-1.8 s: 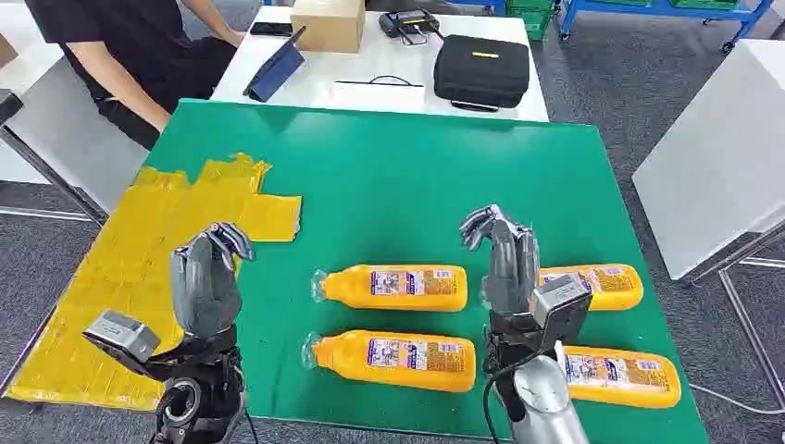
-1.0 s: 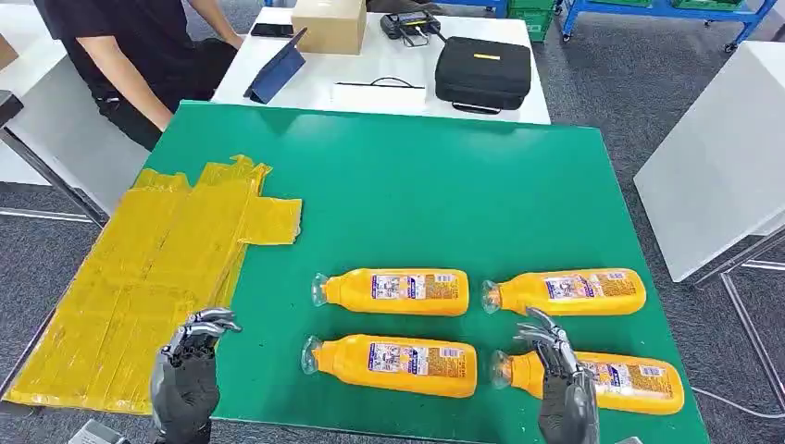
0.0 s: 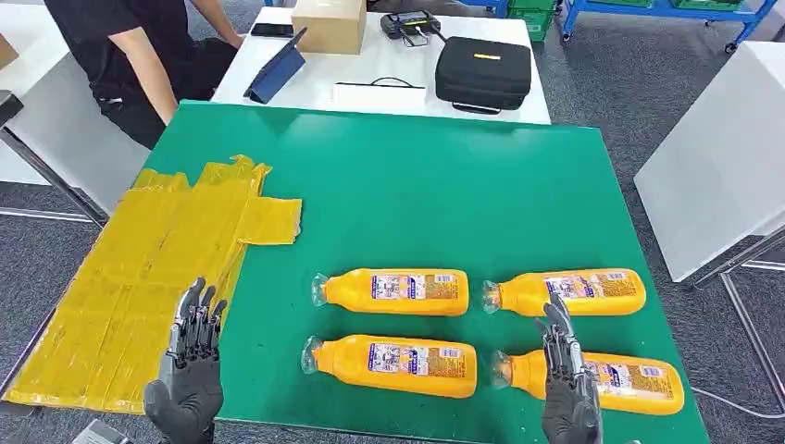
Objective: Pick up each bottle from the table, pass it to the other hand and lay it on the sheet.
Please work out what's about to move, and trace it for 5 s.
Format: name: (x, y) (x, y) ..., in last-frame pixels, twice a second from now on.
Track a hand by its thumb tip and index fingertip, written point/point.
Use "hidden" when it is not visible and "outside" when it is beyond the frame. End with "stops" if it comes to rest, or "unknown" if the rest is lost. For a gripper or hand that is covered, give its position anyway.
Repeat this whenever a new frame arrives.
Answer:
right robot hand: (590, 379)/(553, 293) (590, 379)/(553, 293) (590, 379)/(553, 293) (590, 379)/(553, 293) (613, 394)/(563, 298) (652, 419)/(579, 306) (635, 421)/(585, 308) (582, 408)/(584, 307) (566, 405)/(605, 313) (598, 415)/(640, 324) (604, 418)/(641, 327)

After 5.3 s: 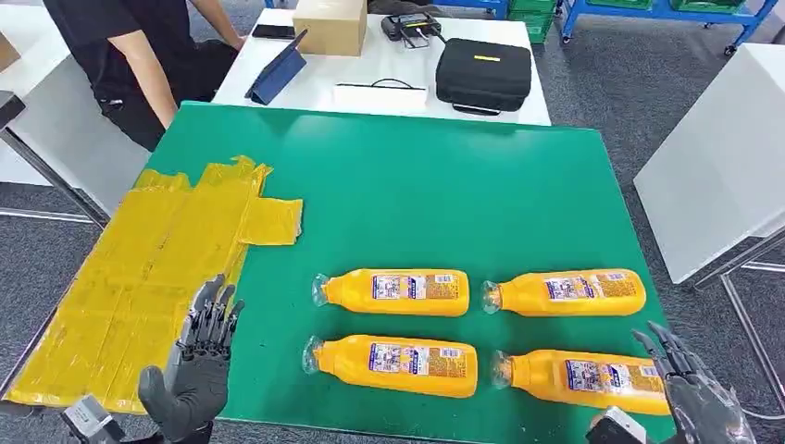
orange juice bottle: (592, 380) (592, 380) (592, 380) (592, 380) (592, 380) (594, 380) (587, 370) (587, 327) (593, 296) (594, 298) (475, 240)
orange juice bottle: (394, 366) (394, 366) (394, 366) (394, 366) (394, 366) (394, 366) (390, 362) (376, 358) (365, 356) stops
left robot hand: (150, 369) (153, 361) (158, 354) (161, 351) (161, 350) (166, 339) (146, 341) (123, 352) (111, 357) (152, 338) (229, 308)
right robot hand: (599, 418)/(635, 331) (602, 407)/(634, 327) (599, 403)/(630, 329) (592, 401)/(623, 337) (586, 399)/(614, 342) (585, 399)/(619, 350) (577, 391)/(612, 347) (581, 359)/(611, 304) (589, 338)/(616, 270) (581, 342)/(618, 271) (454, 287)/(515, 242)

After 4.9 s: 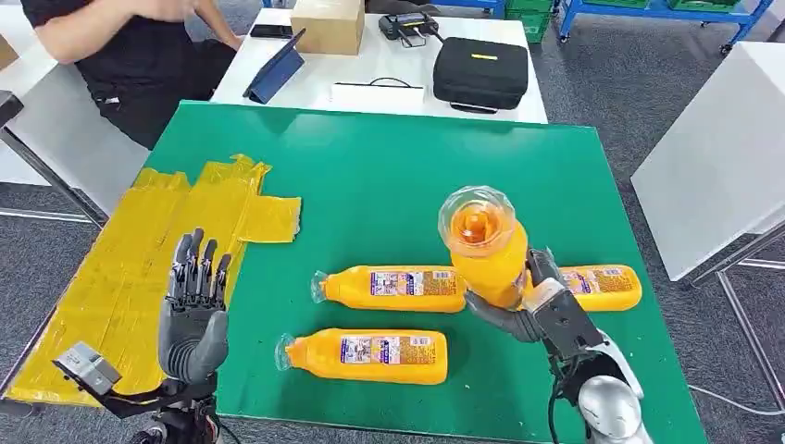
orange juice bottle: (489, 253) (419, 188) (335, 187) (289, 216) (268, 228) (267, 229) (268, 231) (270, 234) (269, 237) (257, 243) (206, 259)
left robot hand: (221, 314) (263, 283) (279, 264) (285, 256) (287, 251) (288, 246) (289, 241) (289, 235) (290, 236) (280, 243) (231, 256)
right robot hand: (467, 296)/(530, 253) (399, 251)/(454, 201) (345, 251)/(374, 192) (318, 274)/(339, 212) (306, 285)/(326, 221) (303, 287)/(324, 222) (301, 290)/(322, 226) (301, 293)/(319, 231) (298, 298)/(312, 231) (304, 297)/(317, 224) (352, 265)/(373, 206)
human hand on the left: (189, 1)/(196, 6) outside outside (182, 4)/(189, 11) (198, 63)/(205, 73) (196, 43)/(211, 60) (190, 17)/(208, 33) (186, 6)/(202, 15) (181, 1)/(197, 6) stops
human hand on the right: (244, 39)/(239, 50) (244, 39)/(239, 50) (244, 39)/(239, 50) (244, 39)/(239, 50) (243, 40)/(236, 53) (193, 18)/(209, 51) (167, 8)/(191, 42) (166, 8)/(182, 30) (165, 8)/(177, 24) (163, 6)/(173, 21) (160, 5)/(170, 18)

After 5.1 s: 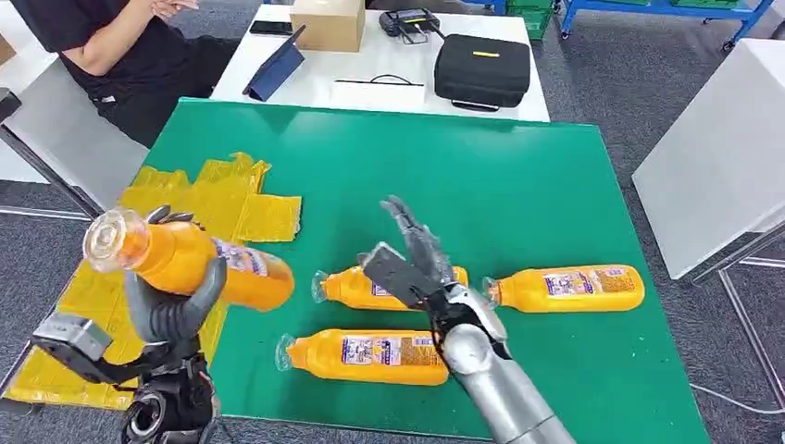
orange juice bottle: (196, 262) (126, 289) (162, 318) (188, 322) (218, 287) (232, 249) (231, 253) (231, 239) (230, 201) (238, 149) (239, 116)
orange juice bottle: (365, 356) (365, 356) (365, 356) (365, 356) (365, 356) (365, 356) (365, 356) (365, 356) (365, 357) (365, 356) (380, 302)
left robot hand: (221, 259) (178, 282) (217, 328) (233, 340) (246, 327) (207, 314) (123, 300) (88, 297) (74, 293) (72, 278) (119, 272)
right robot hand: (362, 259)/(384, 202) (429, 278)/(433, 217) (423, 332)/(416, 260) (410, 365)/(405, 282) (398, 380)/(392, 301) (390, 377)/(391, 303) (374, 375)/(380, 305) (362, 380)/(374, 314) (362, 383)/(388, 324) (361, 381)/(393, 330) (377, 346)/(413, 289)
human hand on the left: (175, 1)/(196, 6) (178, 1)/(191, 4) (177, 1)/(193, 9) (173, 1)/(184, 5) (172, 1)/(184, 7) (163, 2)/(179, 13) (180, 63)/(191, 80) (218, 156)/(215, 173) (224, 166)/(215, 185) (225, 126)/(220, 154) (207, 115)/(204, 141)
human hand on the right: (159, 5)/(169, 17) (163, 5)/(174, 20) (161, 5)/(172, 20) (161, 5)/(172, 20) (161, 6)/(173, 21) (157, 9)/(168, 28) (166, 39)/(176, 63) (182, 76)/(197, 95) (191, 76)/(207, 95) (191, 69)/(206, 88) (195, 71)/(207, 88)

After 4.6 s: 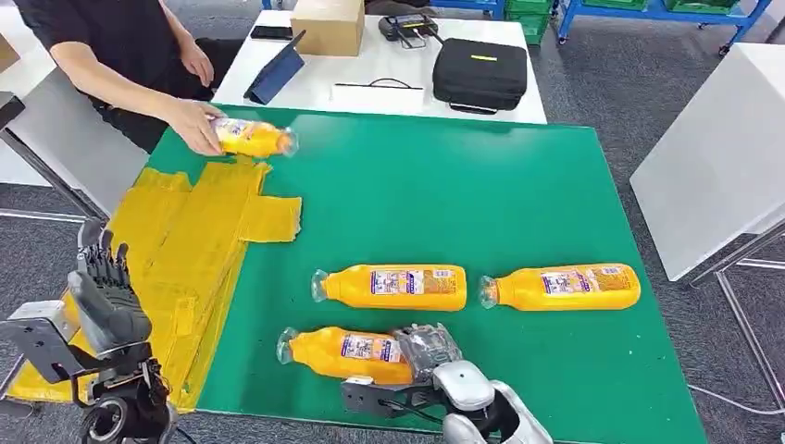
orange juice bottle: (240, 137) (239, 110) (237, 83) (237, 72) stops
orange juice bottle: (365, 356) (383, 288) (401, 221) (385, 177) (349, 180) (314, 203) (294, 198) (263, 212) (233, 234) (219, 245) (215, 245)
left robot hand: (72, 275) (131, 271) (189, 268) (247, 249) (264, 233) (253, 225) (259, 220) (266, 218) (268, 229) (267, 236) (265, 236)
right robot hand: (361, 380)/(394, 331) (382, 338)/(418, 279) (402, 295)/(443, 227) (395, 258)/(431, 187) (367, 249)/(397, 184) (338, 257)/(364, 200) (319, 252)/(344, 196) (297, 268)/(318, 202) (276, 285)/(289, 215) (267, 293)/(274, 222) (265, 293)/(270, 221)
human hand on the left: (224, 115)/(221, 146) (203, 115)/(200, 139) (182, 115)/(179, 133) (173, 115)/(170, 130) stops
human hand on the right: (190, 67)/(205, 86) (196, 72)/(207, 88) (201, 76)/(210, 91) stops

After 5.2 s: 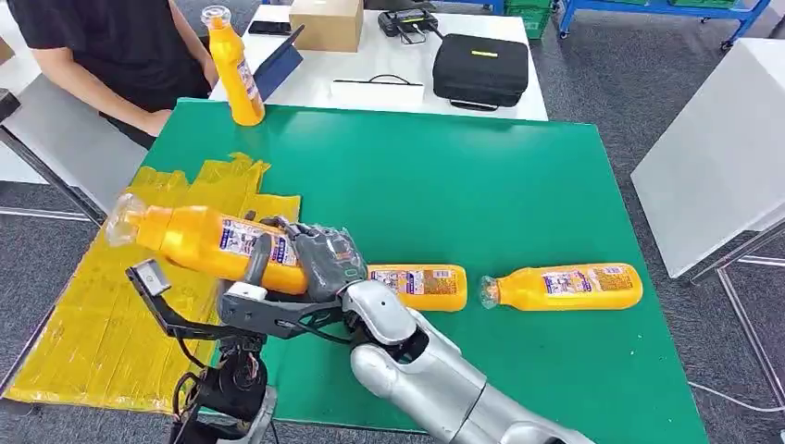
orange juice bottle: (213, 244) (163, 234) (162, 246) (195, 271) (206, 272) (212, 268) (200, 243) (176, 203) (152, 164) (167, 105) (196, 74)
left robot hand: (265, 235) (225, 229) (211, 252) (215, 294) (222, 298) (230, 291) (203, 275) (153, 254) (103, 233) (75, 226) (64, 229)
right robot hand: (264, 293)/(269, 220) (324, 278)/(343, 195) (368, 257)/(391, 177) (400, 232)/(422, 164) (387, 240)/(411, 182) (364, 256)/(389, 208) (361, 272)/(385, 228) (372, 289)/(392, 243) (383, 305)/(399, 259) (390, 313)/(405, 266) (393, 314)/(409, 268)
human hand on the left: (172, 113)/(168, 128) (172, 113)/(168, 128) (172, 113)/(168, 128) (173, 113)/(169, 128) (152, 93)/(153, 113) (126, 69)/(132, 94) (119, 81)/(130, 109) (124, 119)/(140, 145) (130, 157)/(149, 182) (157, 125)/(178, 149) (182, 86)/(194, 108)

